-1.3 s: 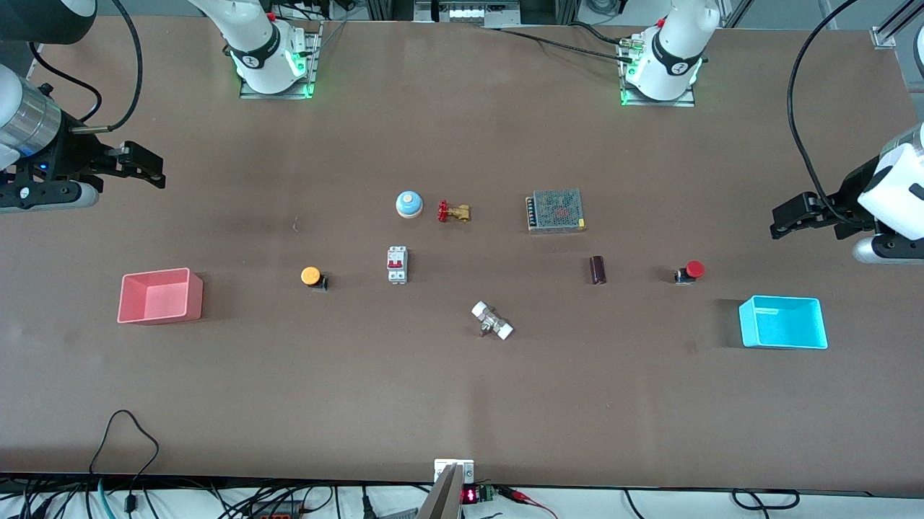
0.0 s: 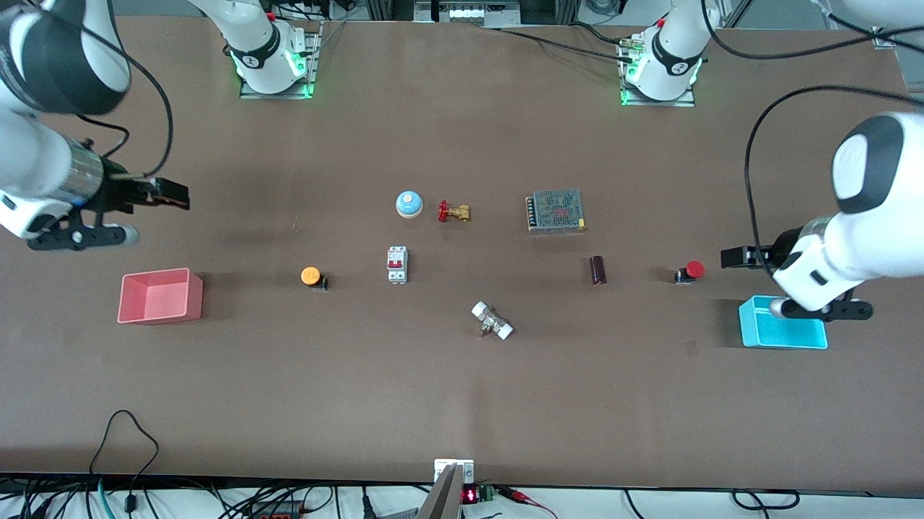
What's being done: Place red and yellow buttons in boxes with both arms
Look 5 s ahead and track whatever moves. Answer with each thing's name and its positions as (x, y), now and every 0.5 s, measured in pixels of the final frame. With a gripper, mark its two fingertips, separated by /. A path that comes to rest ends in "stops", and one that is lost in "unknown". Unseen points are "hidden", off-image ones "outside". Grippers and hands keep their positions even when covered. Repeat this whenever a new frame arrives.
yellow push button: (315, 278) (315, 278) (315, 278) (315, 278) (315, 278) (315, 278) (315, 278) (247, 277) (170, 275) (147, 283) (151, 294)
red push button: (690, 271) (690, 271) (690, 271) (690, 271) (690, 271) (690, 271) (719, 277) (755, 291) (791, 305) (790, 315) (787, 320)
robot's left gripper: (725, 261)/(774, 262) (690, 284)/(734, 284) (682, 273)/(720, 272) (673, 267)/(710, 267) (673, 266)/(705, 268) (681, 268)/(697, 269) (706, 275)/(724, 276) (770, 269)/(788, 268) (783, 299)/(801, 299) (784, 311)/(802, 311) (777, 315)/(793, 316)
robot's right gripper: (132, 207)/(184, 204) (181, 235)/(228, 235) (253, 251)/(296, 253) (278, 268)/(317, 270) (285, 272)/(323, 274) (294, 276)/(331, 276) (304, 279)/(325, 278) (302, 285)/(318, 285) (166, 277)/(186, 275) (147, 285)/(165, 283) (145, 296)/(162, 294)

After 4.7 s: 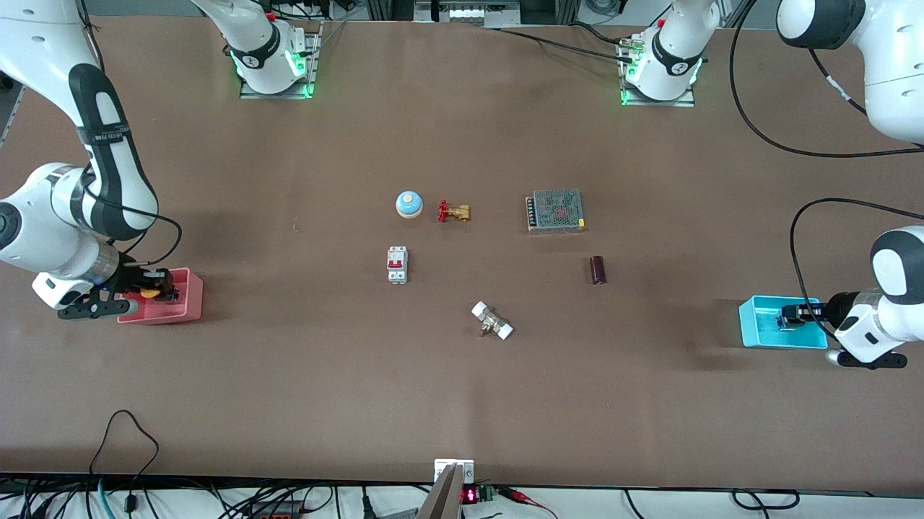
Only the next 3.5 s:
robot's left gripper: (783, 312)/(801, 312) (775, 317)/(792, 318) (771, 318)/(787, 319) (772, 320)/(810, 322) (807, 310)/(853, 316) (770, 261)/(826, 268) (781, 225)/(837, 226) (786, 220)/(841, 219)
robot's right gripper: (152, 292)/(170, 290) (144, 295)/(161, 294) (152, 299)/(168, 297) (151, 300)/(170, 298) (142, 302)/(174, 299) (108, 299)/(154, 291) (33, 222)/(102, 220) (70, 203)/(130, 200)

